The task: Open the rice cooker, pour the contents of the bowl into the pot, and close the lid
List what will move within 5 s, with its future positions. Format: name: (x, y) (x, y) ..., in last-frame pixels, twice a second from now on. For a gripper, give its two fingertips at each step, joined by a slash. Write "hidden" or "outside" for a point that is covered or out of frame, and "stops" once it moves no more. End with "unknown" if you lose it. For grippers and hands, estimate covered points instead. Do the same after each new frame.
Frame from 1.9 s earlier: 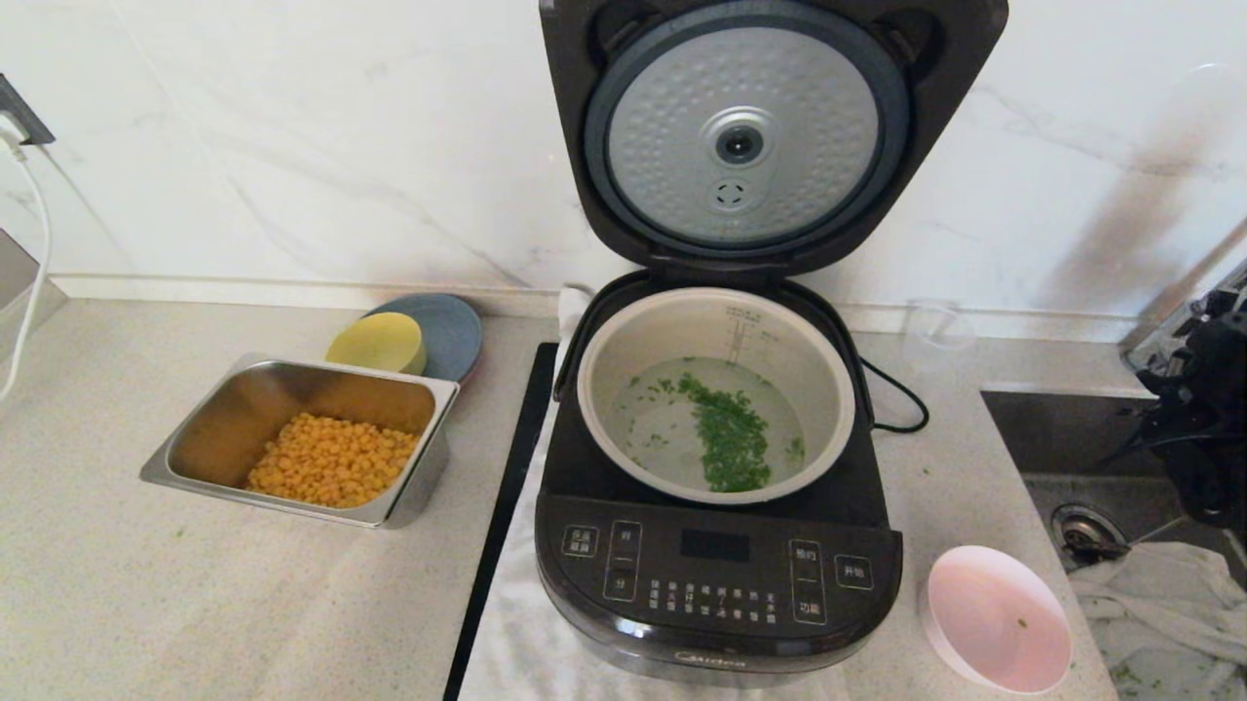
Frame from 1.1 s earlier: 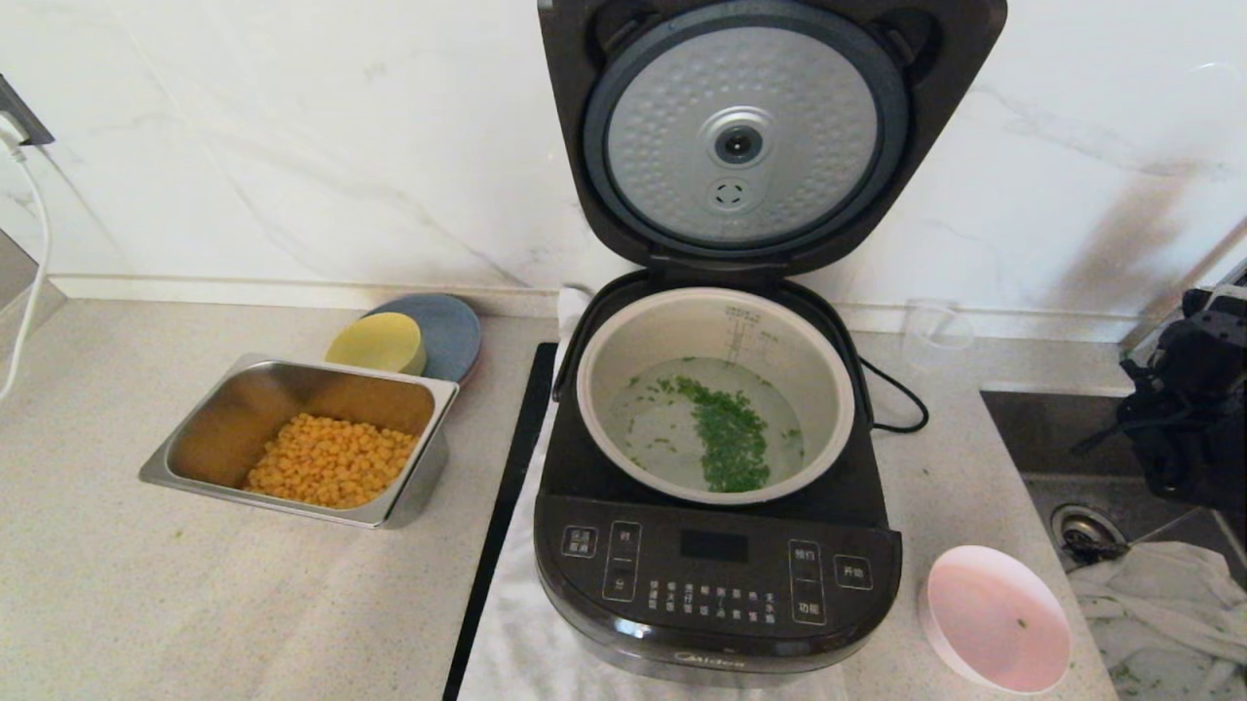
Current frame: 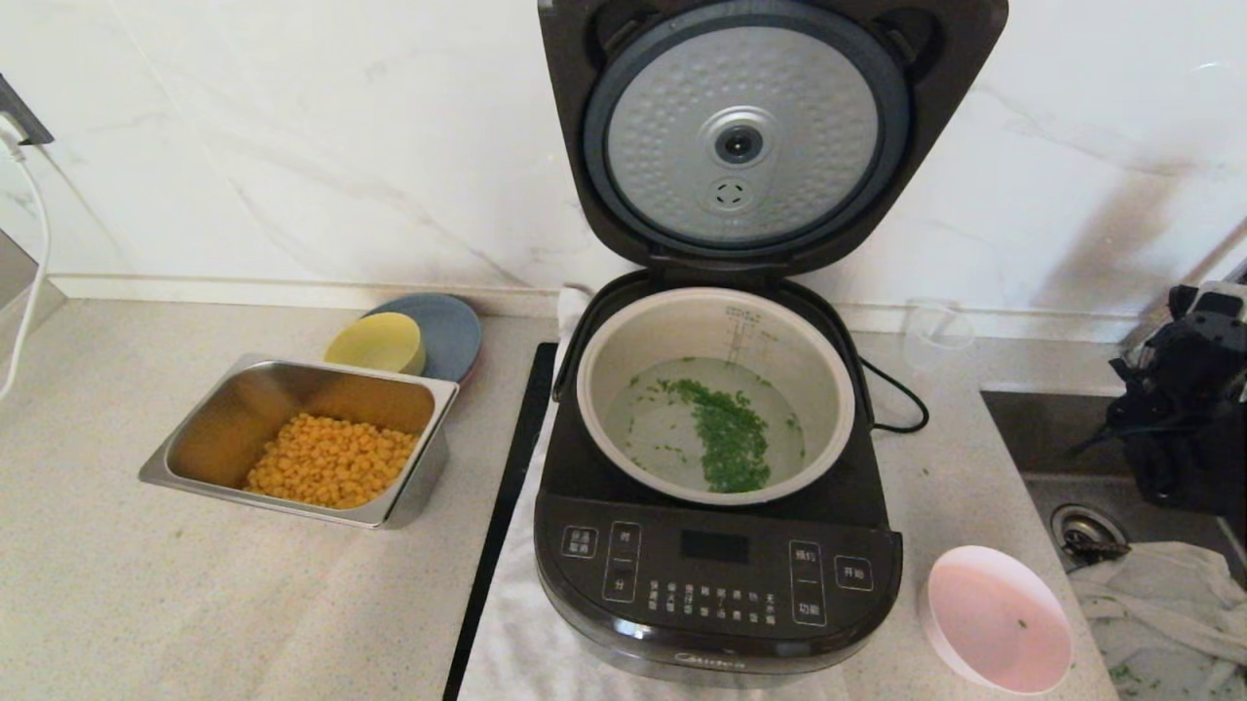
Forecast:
black rice cooker lid: (756, 107) (756, 107) (756, 107) (756, 107) (756, 107) (756, 107) (756, 115) (756, 178) (737, 311) (725, 365) (718, 384)
black robot gripper: (1068, 452)/(1074, 460) (1044, 337)/(1048, 347) (1020, 222)/(1023, 234) (994, 114)/(996, 128) (975, 73)/(979, 89) (947, 45)/(950, 59) (917, 45)/(919, 58) (892, 109)/(893, 123) (873, 283)/(874, 298) (845, 368)/(846, 383) (812, 412)/(814, 428)

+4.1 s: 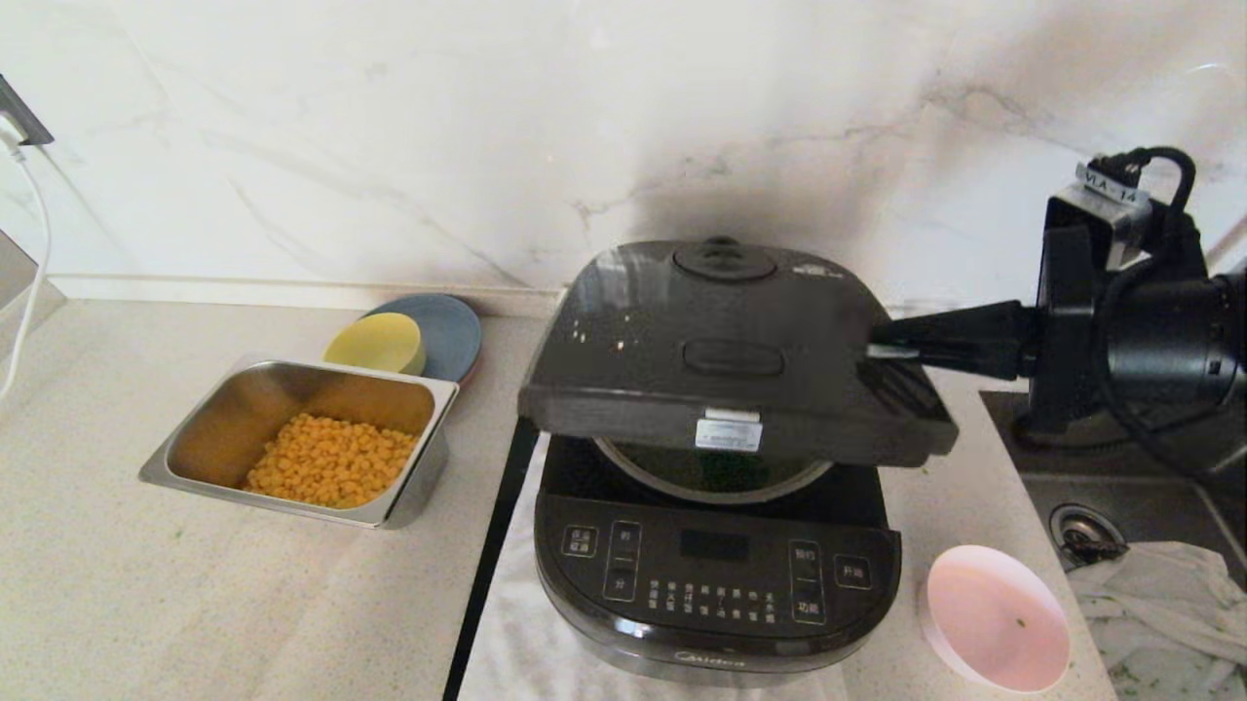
black rice cooker lid: (731, 350) (723, 370) (716, 389) stops
black robot gripper: (869, 335)/(869, 350) (836, 380)/(837, 395) (803, 424)/(805, 440) (864, 490)/(869, 509) (938, 559)/(948, 582) (940, 650)/(952, 675) (879, 673)/(889, 692) (855, 676)/(863, 696) (855, 656)/(862, 675) (852, 627)/(859, 645) (861, 596)/(869, 615)

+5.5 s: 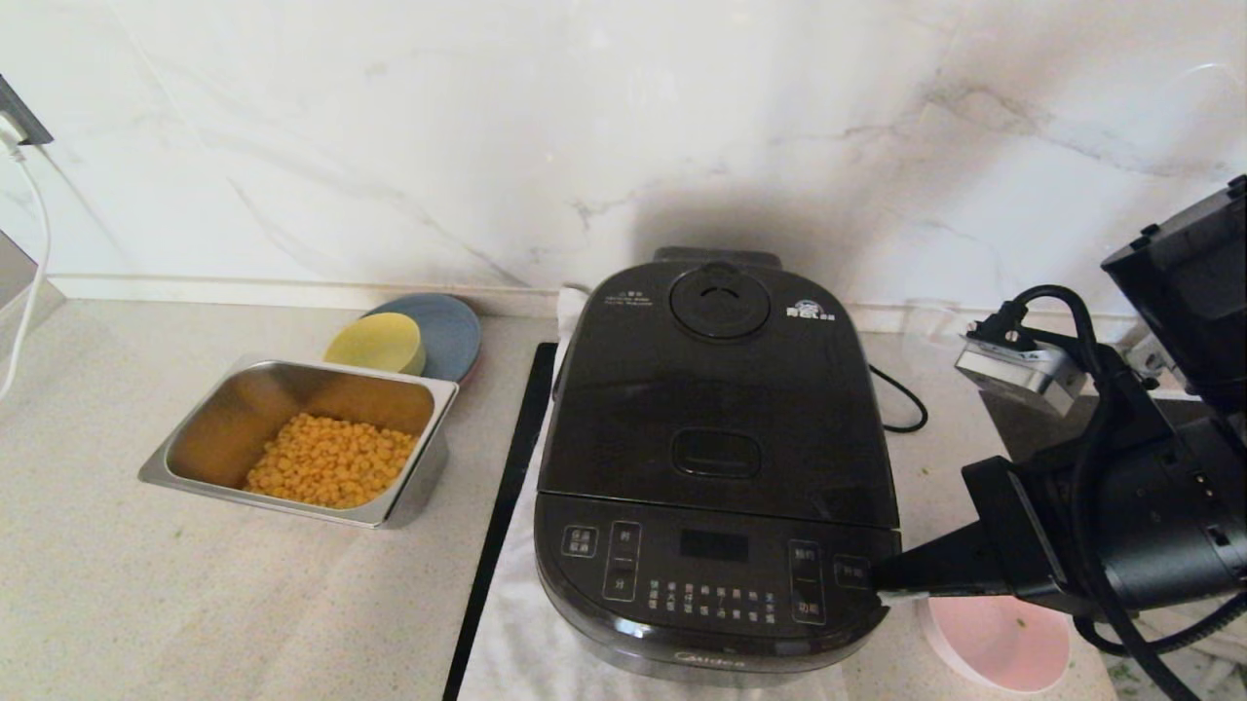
black robot gripper: (869, 573)/(879, 594) (858, 568)/(867, 589) (844, 563)/(855, 585) (835, 563)/(847, 584) (831, 561)/(843, 583) (830, 561)/(842, 582) (832, 559)/(844, 581) (865, 514)/(875, 536) (914, 446)/(922, 467) outside outside

